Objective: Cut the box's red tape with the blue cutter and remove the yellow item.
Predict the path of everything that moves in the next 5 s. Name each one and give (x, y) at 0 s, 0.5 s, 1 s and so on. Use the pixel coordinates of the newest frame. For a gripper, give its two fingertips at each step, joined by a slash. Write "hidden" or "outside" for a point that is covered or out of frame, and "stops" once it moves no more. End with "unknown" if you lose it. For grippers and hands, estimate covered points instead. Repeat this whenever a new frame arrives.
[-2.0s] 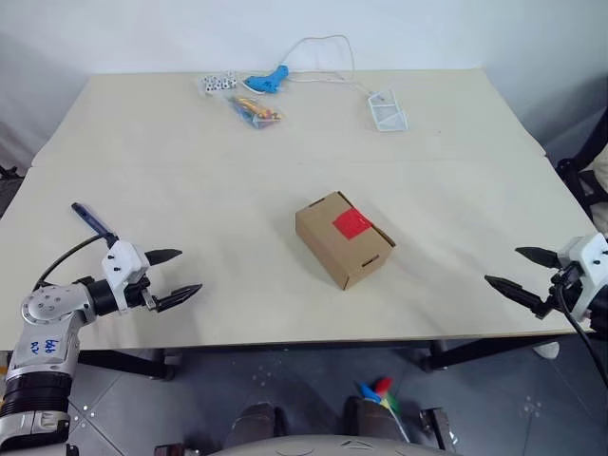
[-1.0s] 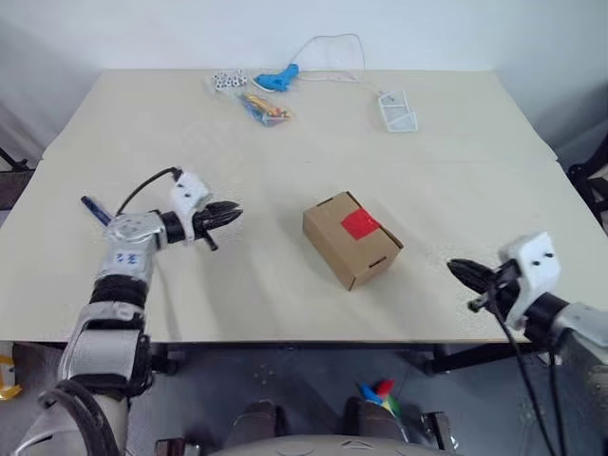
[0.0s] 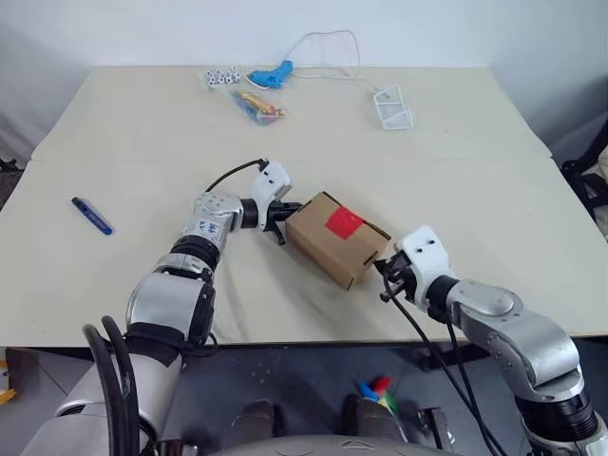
cardboard box with red tape: (337, 238) (340, 244) (351, 247) stops
left gripper: (303, 204)/(304, 208) (303, 215)/(303, 219) (313, 219)/(313, 223) (251, 203)/(263, 205) (173, 183)/(201, 181) (95, 163)/(138, 158) (70, 217)/(110, 194) (76, 229)/(113, 209) (78, 223)/(115, 205) (87, 225)/(114, 211) (92, 226)/(111, 215)
right gripper: (375, 261)/(374, 265) (381, 262)/(380, 266) (389, 269)/(388, 273) (399, 243)/(396, 258) (412, 213)/(407, 242) (426, 182)/(418, 225) (408, 187)/(402, 228) stops

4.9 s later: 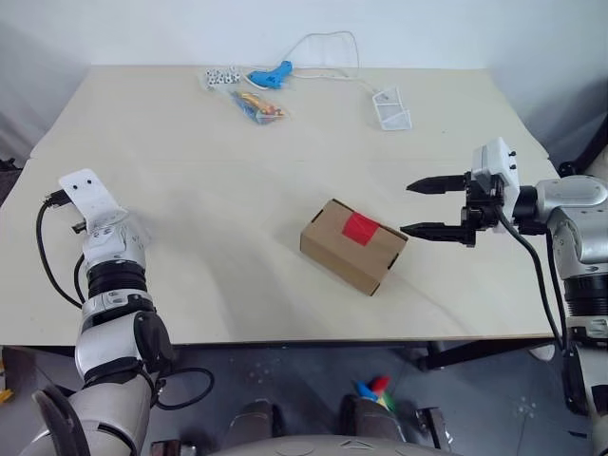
blue cutter: hidden hidden hidden hidden hidden (98, 215) (96, 217) (95, 218) (107, 219) (207, 253) (250, 297)
left gripper: (92, 225)/(112, 215) (90, 227)/(108, 217) (88, 229)/(104, 221) (92, 228)/(105, 224) (96, 226)/(107, 223) (97, 227)/(105, 224) (95, 228)/(103, 225) (94, 229)/(101, 227) (104, 230)/(111, 229) (192, 258)/(195, 264) (232, 292)/(232, 301)
right gripper: (406, 188)/(400, 229) (408, 187)/(401, 228) (411, 186)/(404, 226) (417, 183)/(408, 224) (416, 182)/(407, 224) (416, 182)/(407, 224) (417, 180)/(408, 222) (418, 177)/(408, 219) (422, 175)/(412, 217) (376, 190)/(370, 233) (307, 272)/(307, 281)

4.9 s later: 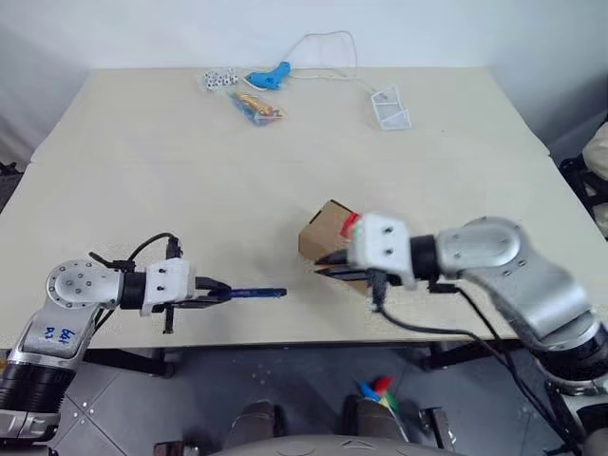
blue cutter: (250, 294) (250, 312) (252, 314) (251, 315) (251, 315) (253, 315) (254, 316) (254, 318) (255, 316) (252, 285) (244, 236)
left gripper: (231, 289)/(231, 297) (236, 305)/(235, 313) (237, 308)/(237, 316) (237, 309)/(236, 318) (238, 310)/(237, 318) (239, 310)/(238, 317) (240, 310)/(239, 317) (240, 310)/(239, 317) (241, 309)/(241, 316) (237, 282)/(238, 288) (224, 237)/(226, 244)
right gripper: (314, 262)/(314, 272) (279, 312)/(276, 318) (278, 312)/(279, 320) (271, 318)/(263, 328) (264, 314)/(270, 324) (275, 313)/(289, 323) (285, 314)/(296, 324) (270, 312)/(277, 323) (256, 308)/(264, 318) (272, 267)/(270, 287) (310, 199)/(289, 238)

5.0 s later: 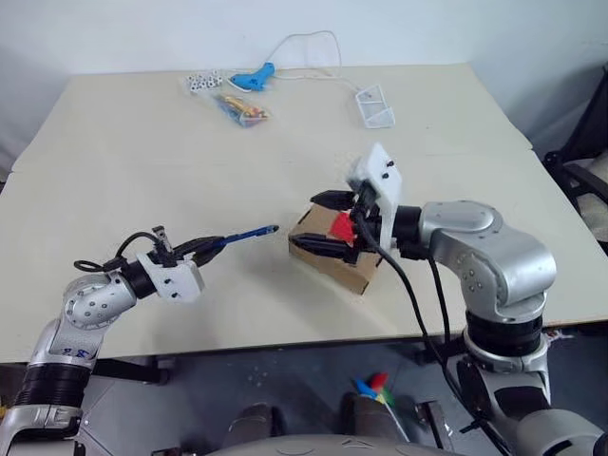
blue cutter: (244, 236) (240, 273) (244, 301) (243, 293) (242, 250) (244, 223) (250, 225) (252, 226) (256, 225) (256, 225) (255, 216)
left gripper: (224, 237)/(226, 244) (223, 275)/(225, 281) (227, 305)/(230, 313) (225, 294)/(228, 302) (222, 254)/(225, 260) (217, 230)/(219, 238) (222, 231)/(225, 240) (225, 230)/(228, 240) (229, 232)/(231, 241) (229, 229)/(232, 240) (177, 197)/(206, 224)
right gripper: (310, 199)/(289, 238) (299, 237)/(281, 272) (295, 248)/(279, 285) (299, 252)/(283, 290) (288, 256)/(272, 287) (279, 211)/(282, 215) (275, 209)/(283, 216) (269, 209)/(281, 217) (267, 209)/(280, 216) (268, 208)/(282, 215) (276, 198)/(287, 204)

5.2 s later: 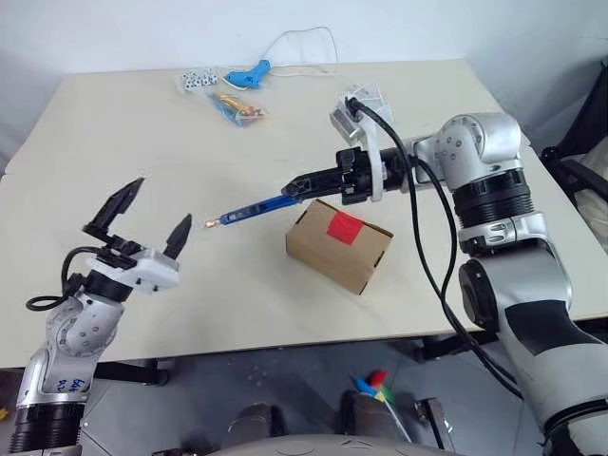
cardboard box with red tape: (339, 245) (341, 246) (341, 246) (341, 246) (346, 246) (350, 246) (354, 247) stops
blue cutter: (255, 210) (284, 188) (332, 162) (373, 153) (384, 175) (377, 196) (375, 202) (381, 207) (385, 210) (390, 211) (378, 206)
left gripper: (144, 178)/(190, 214) (124, 196)/(173, 221) (206, 181)/(237, 213) (281, 184)/(285, 193) (318, 217)/(321, 222) (318, 230)/(320, 235) (323, 232)/(324, 238) (325, 233)/(326, 238) (329, 233)/(330, 237) stops
right gripper: (281, 191)/(290, 198) (307, 173)/(312, 179) (356, 147)/(353, 157) (401, 140)/(396, 150) (411, 162)/(407, 172) (401, 184)/(397, 194) (396, 190)/(393, 199) (401, 195)/(398, 204) (406, 198)/(403, 207) (414, 202)/(412, 211) (400, 196)/(397, 204)

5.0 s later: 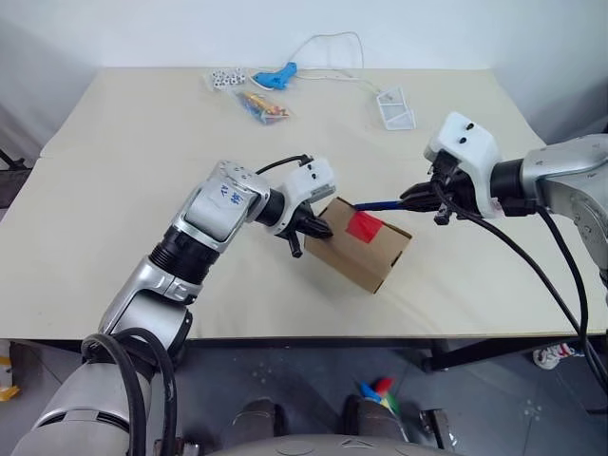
blue cutter: (378, 206) (383, 206) (394, 208) (393, 209) (399, 207) (402, 207) (393, 204) (389, 196) (399, 200) (401, 208) (410, 213)
right gripper: (400, 196)/(397, 204) (405, 196)/(404, 204) (419, 200)/(417, 207) (418, 200)/(417, 208) (425, 199)/(424, 206) (427, 199)/(427, 206) (416, 194)/(416, 202) (409, 182)/(408, 191) (422, 187)/(422, 195) (424, 195)/(424, 203) (432, 200)/(433, 208)

